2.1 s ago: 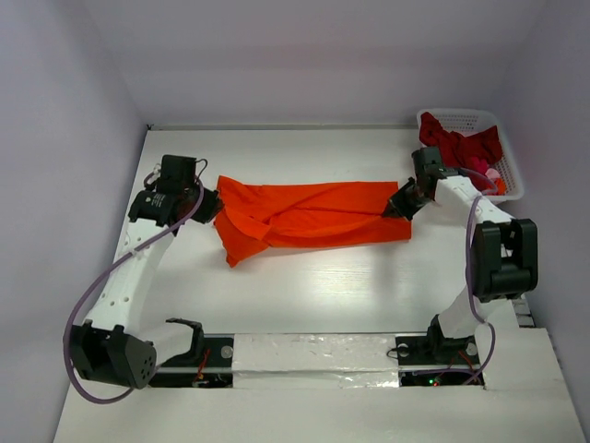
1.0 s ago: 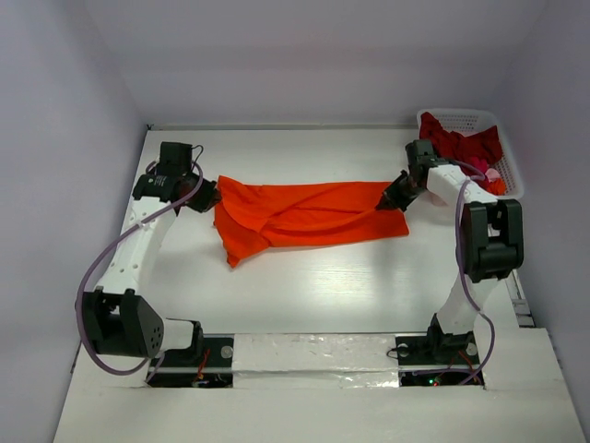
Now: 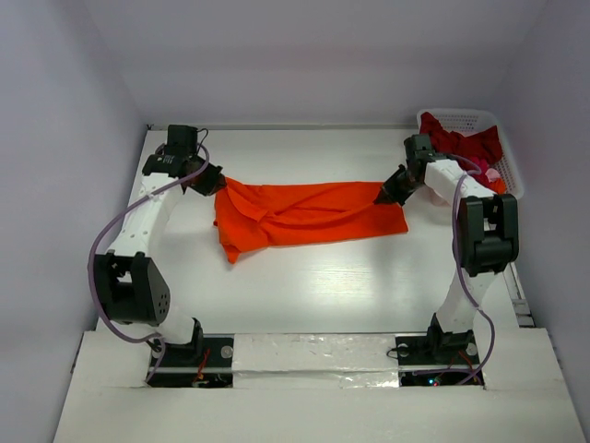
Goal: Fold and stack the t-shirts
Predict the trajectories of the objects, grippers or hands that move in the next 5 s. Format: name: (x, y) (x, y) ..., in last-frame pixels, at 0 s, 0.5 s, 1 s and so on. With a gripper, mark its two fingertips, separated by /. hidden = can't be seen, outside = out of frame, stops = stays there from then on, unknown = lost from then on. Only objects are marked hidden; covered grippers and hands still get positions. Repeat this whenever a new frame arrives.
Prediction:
robot's left gripper: (223, 185)/(224, 183) (225, 184)/(227, 182) (226, 177)/(227, 175) (226, 175)/(227, 173) (224, 177)/(226, 175) (217, 185)/(227, 169) (230, 189)/(237, 179) (240, 214)/(250, 203) (249, 213)/(259, 202) (251, 209)/(259, 200) (254, 203)/(255, 201)
robot's right gripper: (375, 203)/(375, 203) (375, 202)/(375, 202) (375, 203)/(375, 203) (364, 191)/(382, 211) (361, 191)/(381, 209) (345, 214)/(368, 229) (340, 210)/(362, 225) stops

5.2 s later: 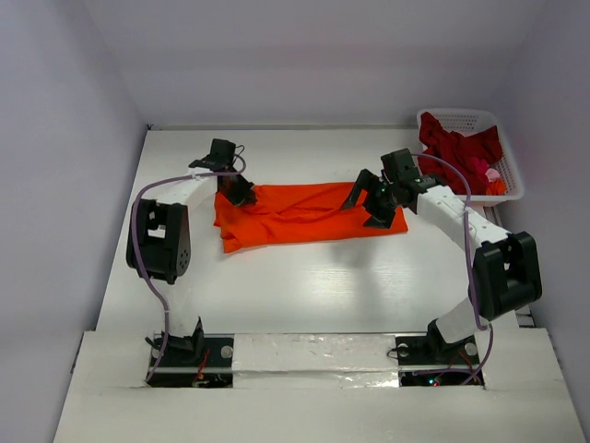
robot's left gripper: (254, 201)/(256, 200) (260, 188)/(262, 186) (264, 184)/(265, 182) (263, 193)/(272, 185) (240, 174)/(262, 155) (247, 192)/(249, 190) (250, 206)/(252, 205) (250, 201)/(252, 200) (258, 179)/(260, 178) (242, 192)/(244, 191) (247, 203)/(249, 202)

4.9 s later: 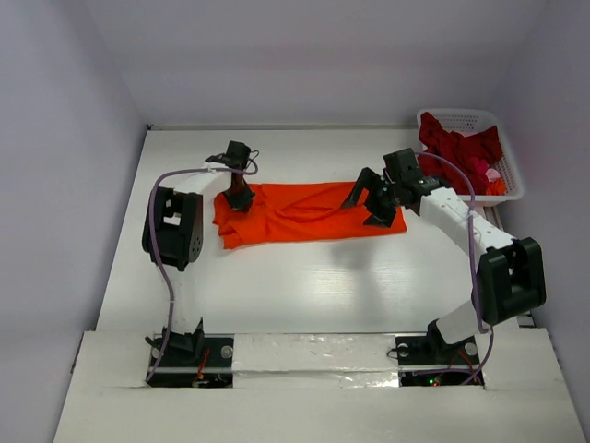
orange t-shirt: (305, 212) (305, 210) (305, 210) (306, 210) (307, 209) (307, 210) (306, 211) (305, 219) (303, 232) (306, 245) (310, 254)
robot's left gripper: (245, 211)/(247, 210) (252, 179)/(254, 178) (241, 210)/(243, 209) (245, 212)/(247, 211) (246, 210)/(248, 209) (246, 210)/(248, 209) (247, 208)/(249, 207) (251, 192)/(253, 191) (258, 187)/(260, 186) (278, 176)/(279, 175) (296, 179)/(297, 178)
robot's right gripper: (341, 207)/(363, 222) (341, 208)/(363, 223) (341, 209)/(363, 224) (347, 210)/(364, 220) (364, 205)/(364, 205) (366, 217)/(366, 217) (360, 227)/(360, 227) (353, 252)/(353, 252) (332, 280)/(332, 280) (312, 304)/(312, 304) (299, 315)/(299, 315)

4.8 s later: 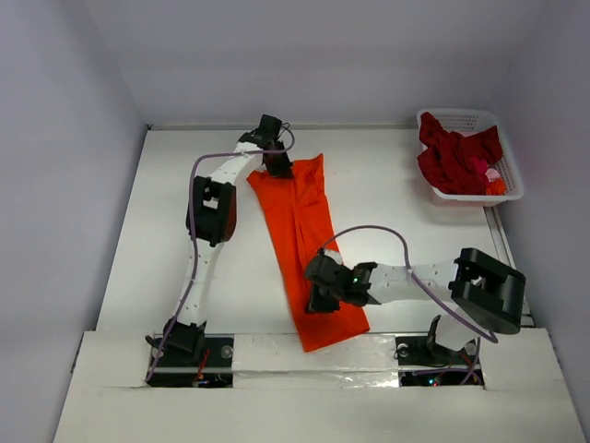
orange t-shirt: (309, 252) (311, 257) (313, 262) (313, 263) (313, 264) (313, 266) stops
robot's left gripper: (290, 177)/(292, 176) (301, 180)/(303, 179) (318, 184)/(320, 183) (331, 189)/(332, 188) (308, 180)/(310, 179) (309, 180)/(312, 179) (312, 182)/(315, 181) (310, 179)/(328, 171) (294, 131)/(324, 122) (276, 162)/(298, 155) (257, 253)/(285, 245)
robot's right gripper: (307, 311)/(307, 311) (299, 316)/(299, 316) (296, 320)/(296, 320) (295, 324)/(295, 324) (296, 324)/(296, 324) (296, 323)/(296, 323) (296, 323)/(296, 323) (278, 323)/(309, 320) (300, 266)/(334, 268) (332, 222)/(367, 226) (338, 259)/(373, 260)

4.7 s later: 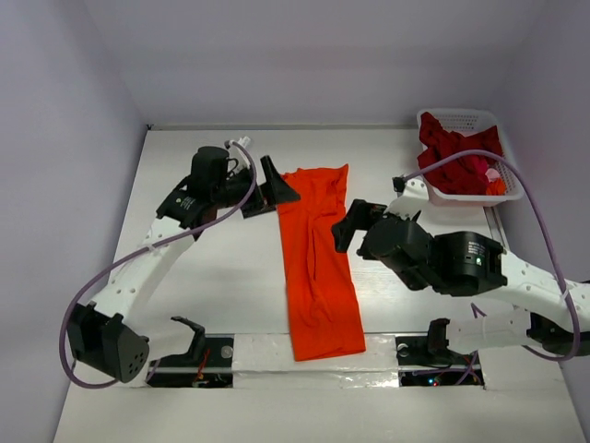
robot's left gripper: (276, 206)/(300, 195) (254, 270)/(281, 263) (257, 318)/(276, 304) (287, 344)/(313, 338) (284, 369)/(315, 361) (287, 355)/(310, 343) (286, 354)/(313, 341) (288, 348)/(314, 334) (293, 349)/(318, 334) (294, 348)/(314, 336) (294, 349)/(314, 338)
robot's right gripper: (334, 222)/(371, 226) (348, 279)/(380, 284) (354, 326)/(382, 327) (354, 329)/(383, 330) (344, 335)/(372, 332) (339, 339)/(365, 341) (337, 339)/(362, 343) (344, 341)/(369, 347) (348, 349)/(373, 355) (351, 351)/(370, 355) (347, 347)/(362, 349)

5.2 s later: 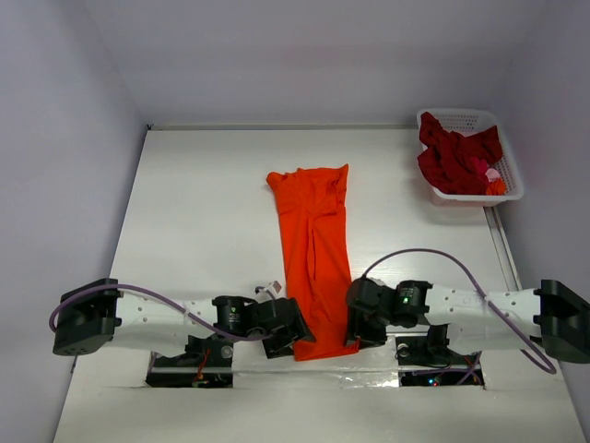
robot's left gripper: (294, 350)/(314, 338) (294, 350)/(314, 338) (294, 349)/(314, 337) (294, 349)/(314, 337) (293, 350)/(313, 337) (294, 354)/(309, 346) (294, 356)/(301, 352) (295, 356)/(303, 352) (298, 355)/(300, 354) (298, 352)/(300, 350) (295, 338)/(297, 336)
robot's right gripper: (344, 344)/(358, 347) (344, 344)/(359, 347) (349, 345)/(360, 347) (352, 347)/(359, 348) (356, 348)/(356, 348) (356, 348)/(356, 348) (356, 348)/(356, 348) (356, 348)/(356, 348) (356, 348)/(356, 348) (353, 342)/(353, 342) (353, 336)/(353, 336)

